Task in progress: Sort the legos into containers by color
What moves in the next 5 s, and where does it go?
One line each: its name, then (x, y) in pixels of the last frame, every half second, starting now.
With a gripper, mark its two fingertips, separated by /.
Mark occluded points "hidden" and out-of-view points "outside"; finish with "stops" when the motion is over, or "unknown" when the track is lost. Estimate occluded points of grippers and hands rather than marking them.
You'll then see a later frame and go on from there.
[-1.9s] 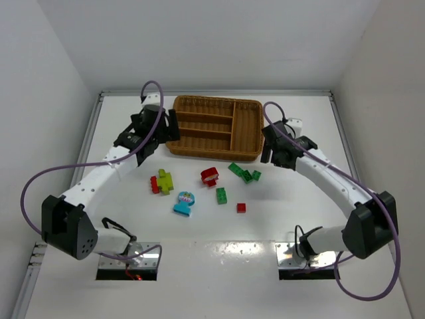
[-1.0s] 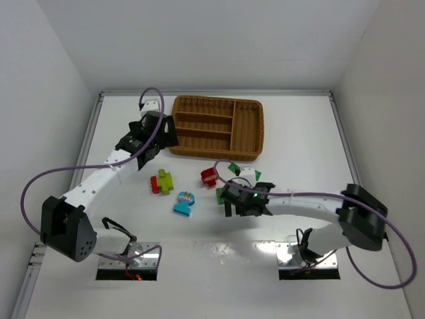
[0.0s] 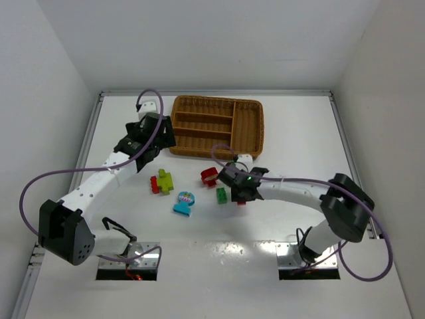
small red brick: (241, 201) (255, 139) (250, 128) (248, 124) (248, 124) (248, 124) (248, 124) (248, 124) (248, 124) (248, 124) hidden
long green brick: (221, 195) (221, 195) (221, 195) (221, 195) (224, 186) (226, 172) (219, 173) (216, 170) (215, 170) (215, 171) (215, 167)
square green brick: (222, 199) (222, 199) (222, 199) (222, 199) (226, 189) (228, 176) (224, 176) (220, 173) (219, 173) (219, 174) (219, 170)
robot's left gripper: (142, 141)/(167, 137) (143, 146)/(168, 141) (138, 151)/(162, 145) (130, 160)/(153, 151) (130, 160)/(153, 152) (176, 146)/(192, 144) (199, 161)/(202, 165) (209, 167)/(209, 171) (212, 166)/(211, 169) (213, 165)/(212, 166) (211, 161)/(211, 163)
robot's right gripper: (238, 196)/(245, 195) (252, 133)/(259, 135) (242, 134)/(260, 137) (212, 195)/(233, 189) (218, 194)/(225, 192) (224, 174)/(229, 173) (219, 176)/(221, 175) (216, 173)/(218, 171) (214, 173)/(216, 171) (213, 174)/(215, 173) (215, 168)/(217, 166)

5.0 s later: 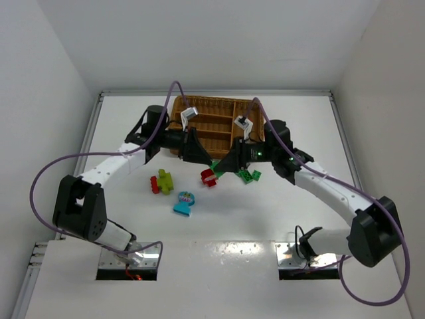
long green brick: (215, 167) (204, 148) (194, 126) (190, 122) stops
square green brick: (219, 169) (228, 143) (227, 126) (224, 125) stops
robot's left gripper: (211, 160)/(211, 162) (200, 147)/(203, 147) (186, 121)/(192, 118) (182, 119)/(193, 113) (169, 117)/(187, 111) (146, 161)/(166, 154) (121, 162)/(140, 150) (118, 165)/(137, 152) (121, 166)/(140, 153) (127, 167)/(146, 156) (136, 164)/(155, 153)
robot's right gripper: (215, 167)/(217, 166) (226, 143)/(231, 144) (223, 120)/(229, 121) (214, 119)/(228, 122) (223, 127)/(241, 129) (212, 191)/(230, 183) (178, 205)/(194, 192) (189, 214)/(201, 204) (185, 217)/(192, 210) (183, 211)/(189, 205) (189, 204)/(193, 201)

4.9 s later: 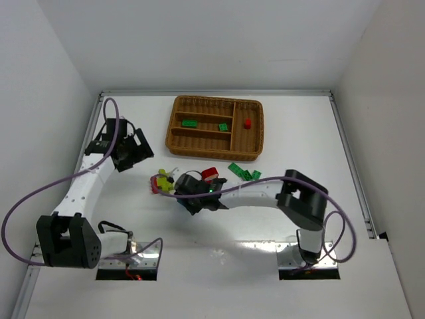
rounded blue picture brick: hidden hidden hidden hidden hidden (195, 151) (195, 146) (195, 146) (201, 141) (214, 131) (223, 120)
long blue brick: hidden (184, 180) hidden hidden hidden (185, 160) (184, 156) (184, 156) (184, 157) (181, 144) (183, 122)
square blue brick: hidden hidden hidden hidden hidden (189, 156) (189, 153) (189, 152) (188, 153) (185, 140) (186, 119)
robot's left gripper: (133, 165)/(152, 155) (168, 166)/(179, 158) (180, 171)/(186, 163) (182, 170)/(186, 165) (183, 168)/(185, 165) (181, 161)/(183, 159) (181, 156)/(183, 155) (182, 156)/(184, 155) (181, 157)/(183, 156) (177, 147)/(180, 144) (180, 119)/(184, 115)
robot's right gripper: (188, 207)/(192, 203) (191, 182)/(195, 178) (189, 175)/(194, 172) (186, 175)/(191, 172) (183, 175)/(193, 169) (211, 145)/(226, 141) (199, 157)/(207, 155) (194, 149)/(197, 149) (196, 144)/(198, 144) (211, 131)/(217, 131) (224, 123)/(231, 124)

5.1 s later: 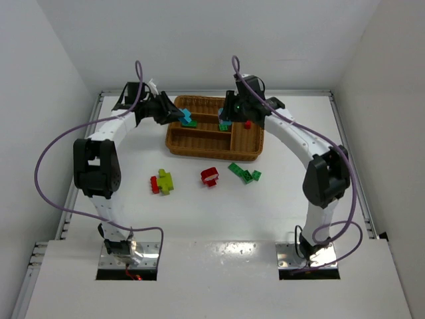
rounded blue picture brick: (224, 117) (217, 111) (222, 108) (222, 109) (222, 109) hidden hidden (222, 109) stops
long blue brick: (184, 117) (179, 123) (178, 125) (185, 128) (195, 136) (197, 136) (197, 135) (197, 119) (195, 106) stops
square blue brick: (187, 114) (182, 119) (182, 121) (189, 124) (199, 133) (201, 132) (203, 131) (218, 117) (222, 107) (217, 108) (213, 109)
robot's left gripper: (180, 119)/(184, 115) (174, 123)/(179, 120) (173, 125)/(178, 122) (180, 128)/(184, 125) (192, 136)/(194, 135) (194, 136)/(196, 136) (193, 135)/(195, 134) (192, 112)/(196, 109) (193, 104)/(197, 99) (190, 107)/(201, 97) (180, 97)/(193, 86)
robot's right gripper: (222, 117)/(229, 118) (216, 111)/(222, 112) (219, 104)/(227, 106) (213, 105)/(227, 108) (203, 130)/(210, 132) (200, 134)/(201, 135) (202, 131)/(204, 132) (220, 119)/(226, 121) (226, 110)/(232, 111) (216, 105)/(222, 107) (208, 100)/(223, 104)

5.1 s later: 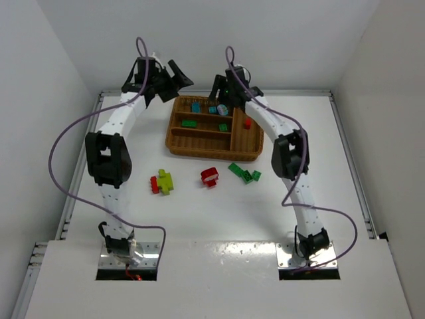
dark green brick: (246, 177) (246, 177) (246, 177) (246, 177) (246, 177) (245, 177) (244, 178) (243, 178) (241, 180) (239, 183) (238, 186)
robot's left gripper: (178, 94)/(192, 83) (180, 111)/(198, 103) (184, 120)/(202, 113) (183, 121)/(202, 114) (183, 121)/(201, 116) stops
robot's right gripper: (211, 98)/(225, 101) (255, 139)/(272, 143) (256, 171)/(272, 174) (252, 168)/(265, 172) (257, 172)/(267, 175) (257, 174)/(270, 178) (246, 176)/(262, 178) (246, 177)/(258, 177) (244, 177)/(256, 176) (238, 185)/(258, 181) (243, 177)/(261, 175)

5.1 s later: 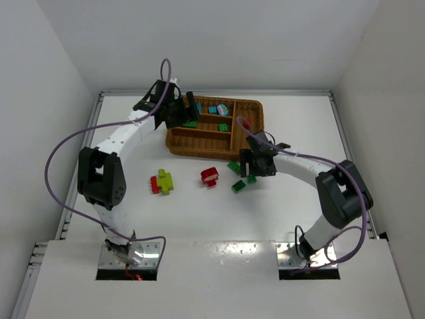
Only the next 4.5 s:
small green brick: (252, 179) (252, 177) (239, 141) hidden (215, 128) (214, 128) (214, 128) (214, 128) (214, 128) hidden
flat green brick: (235, 167) (235, 167) (235, 167) (235, 167) (235, 167) (235, 167) (235, 167) (232, 167) hidden (206, 126)
robot's left gripper: (183, 124)/(201, 118) (183, 124)/(201, 119) (167, 129)/(185, 122) (158, 140)/(177, 133) (157, 140)/(176, 132) (158, 142)/(176, 135) (158, 141)/(176, 133) (157, 141)/(176, 133) (157, 141)/(176, 133) (152, 138)/(170, 131)
robot's right gripper: (243, 176)/(261, 175) (249, 179)/(257, 178) (236, 138)/(243, 139) (214, 117)/(220, 118) (223, 130)/(236, 131) (233, 175)/(249, 171) (228, 171)/(242, 166) (230, 173)/(235, 171) (223, 134)/(229, 132) (208, 118)/(221, 116)

